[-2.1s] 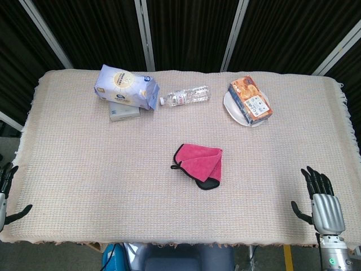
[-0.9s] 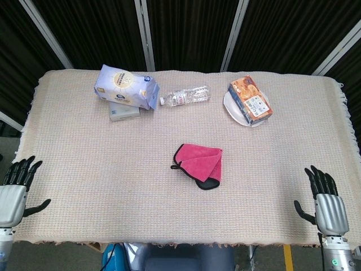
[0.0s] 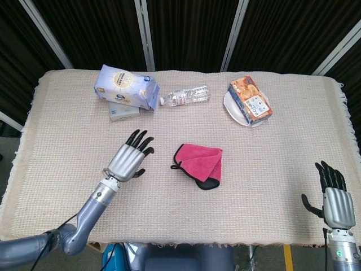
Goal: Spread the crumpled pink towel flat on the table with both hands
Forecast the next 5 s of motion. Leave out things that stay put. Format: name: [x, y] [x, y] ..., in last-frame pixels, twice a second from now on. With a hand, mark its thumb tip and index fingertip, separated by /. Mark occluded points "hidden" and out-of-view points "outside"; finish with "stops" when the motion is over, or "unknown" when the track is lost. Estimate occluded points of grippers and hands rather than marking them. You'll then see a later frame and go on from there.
pink towel with black trim: [200, 164] [200, 164] [200, 164] [200, 164] [200, 163] [200, 161] [203, 151] [218, 124] [199, 121] [199, 133] [211, 136]
left robot hand: [144, 170]/[153, 152] [171, 171]/[179, 158] [177, 171]/[185, 158] [182, 170]/[190, 160] [182, 163]/[188, 156] [183, 148]/[188, 142] [214, 119]/[221, 111] [223, 98]/[229, 91] [211, 97]/[216, 91] [221, 112]/[225, 107] [227, 109]/[232, 103]
right robot hand: [303, 195]/[316, 163] [306, 192]/[320, 161] [306, 191]/[322, 160] [307, 191]/[322, 160] [306, 191]/[322, 160] [301, 190]/[315, 159] [288, 180]/[301, 148] [282, 174]/[294, 143] [280, 174]/[291, 143] [276, 174]/[287, 142] [264, 174]/[272, 142]

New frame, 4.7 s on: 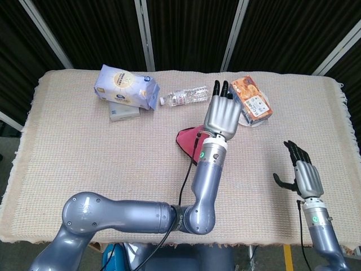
pink towel with black trim: [203, 139] [215, 134] [217, 132] [218, 131] [216, 132] [215, 132] [214, 133] [213, 134] [211, 136] [203, 137] [190, 131]
left robot hand: [227, 117]/[232, 112] [227, 103]/[232, 98] [227, 102]/[231, 96] [226, 101]/[231, 95] [224, 102]/[229, 96] [223, 102]/[228, 97] [223, 103]/[228, 98] [223, 105]/[229, 99] [221, 108]/[226, 103] [203, 114]/[206, 109] [175, 110]/[177, 104]
right robot hand: [274, 174]/[284, 142] [257, 174]/[264, 143] [247, 169]/[252, 147] [238, 165]/[241, 152] [237, 163]/[240, 155] [235, 162]/[237, 157] [233, 161]/[236, 157] [234, 161]/[237, 157] [236, 160]/[238, 156] [237, 153]/[239, 148] [233, 142]/[236, 137]

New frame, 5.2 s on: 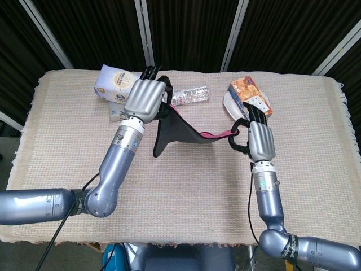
pink towel with black trim: [184, 129] [182, 124] [185, 119] [189, 118] [192, 126] [190, 143] [187, 156] [186, 166] [186, 170] [185, 174] [185, 179]
left robot hand: [167, 110]/[169, 104] [160, 105]/[162, 99] [161, 100]/[163, 94] [160, 101]/[162, 96] [158, 119]/[159, 113] [151, 148]/[152, 142] [146, 170]/[147, 164] [142, 182]/[143, 176] [145, 190]/[145, 185] [146, 197]/[147, 188] [142, 204]/[149, 182]
right robot hand: [230, 137]/[233, 132] [226, 125]/[229, 119] [225, 112]/[228, 107] [227, 110]/[230, 105] [233, 135]/[236, 129] [232, 162]/[234, 157] [231, 180]/[234, 175] [229, 194]/[231, 189] [226, 202]/[228, 197] [222, 209]/[225, 199] [221, 213]/[225, 185]

